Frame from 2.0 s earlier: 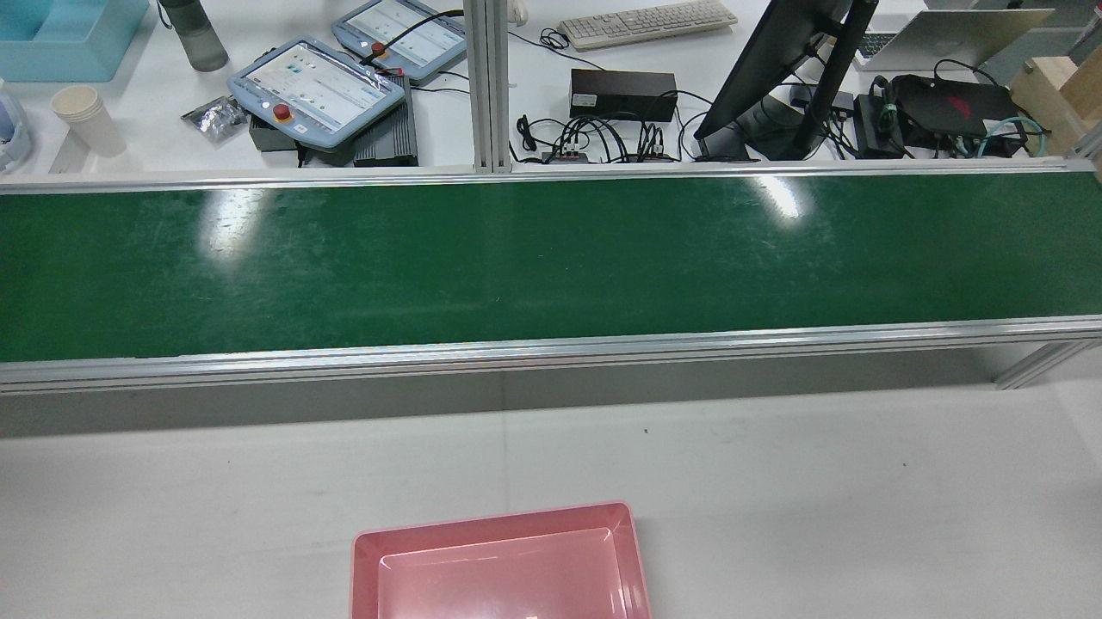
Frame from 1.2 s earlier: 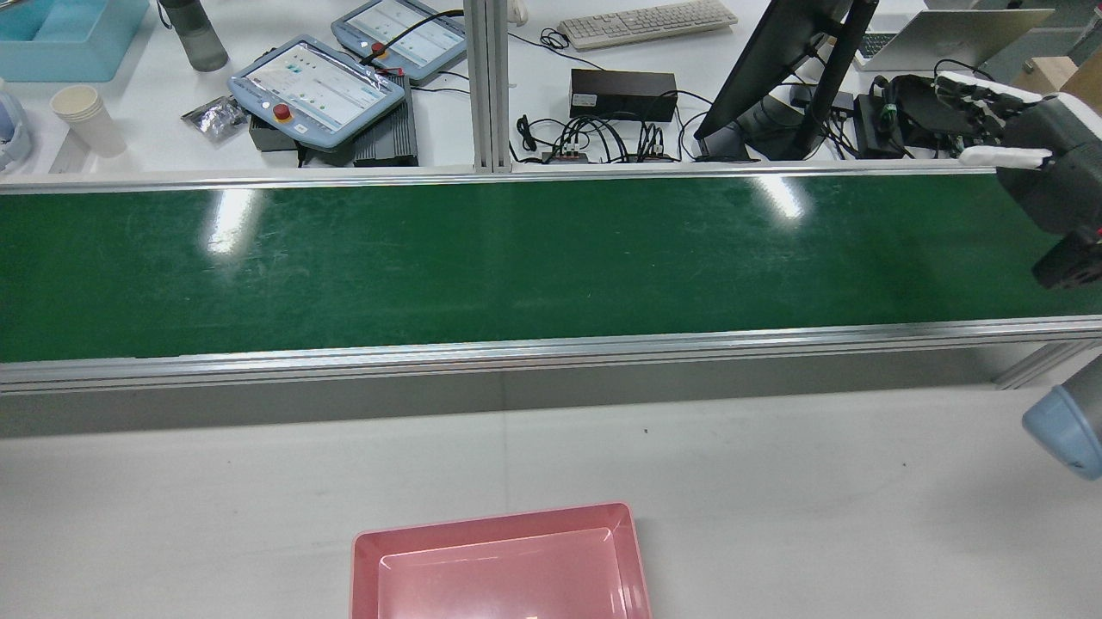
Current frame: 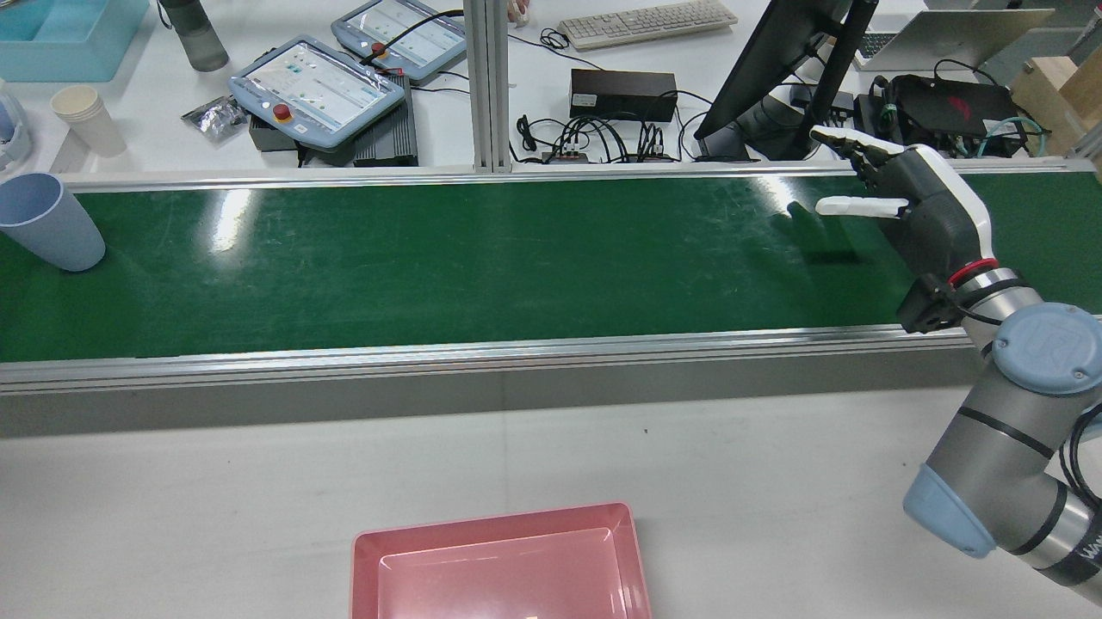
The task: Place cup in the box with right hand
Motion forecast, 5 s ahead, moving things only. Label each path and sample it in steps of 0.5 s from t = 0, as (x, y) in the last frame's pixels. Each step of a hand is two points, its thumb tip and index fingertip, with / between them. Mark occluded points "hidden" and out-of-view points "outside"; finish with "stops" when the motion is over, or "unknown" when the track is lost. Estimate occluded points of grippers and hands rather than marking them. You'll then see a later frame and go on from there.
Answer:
blue plastic cup: (48, 222) (123, 218) (189, 216) (254, 215) (320, 213) (386, 211) (451, 209) (512, 207) (577, 206) (642, 204) (705, 203)
black and white robot hand: (818, 206)/(813, 131) (818, 203)/(818, 119) (806, 209)/(807, 123) (795, 216)/(796, 128) (786, 221)/(787, 131) (784, 223)/(781, 132) (783, 219)/(780, 128) (781, 220)/(782, 129) (774, 227)/(775, 136) (758, 234)/(756, 144) (747, 235)/(742, 146)

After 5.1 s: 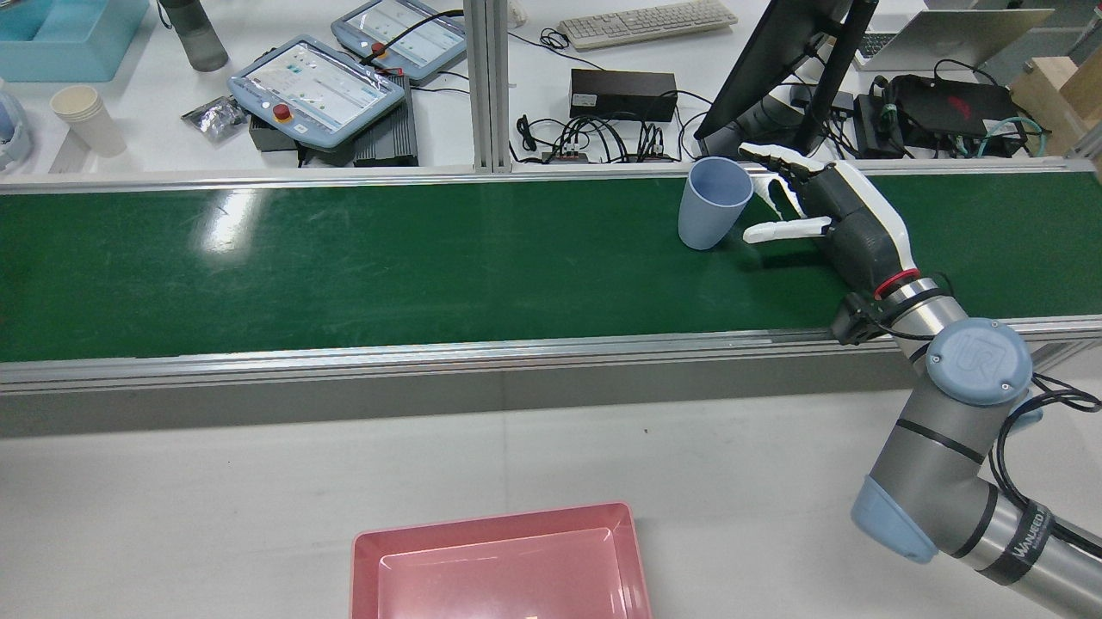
blue plastic cup: (715, 203) (759, 200) (758, 215) (703, 285) (648, 355) (590, 450) (530, 546) (475, 567) (437, 580) stops
black and white robot hand: (746, 236)/(740, 146) (731, 225)/(728, 148) (716, 225)/(711, 176) (664, 305)/(646, 248) (612, 386)/(582, 320) (555, 485)/(530, 372) (504, 582)/(487, 412) (549, 562)/(533, 342) (639, 474)/(617, 250) (822, 248)/(776, 111) outside

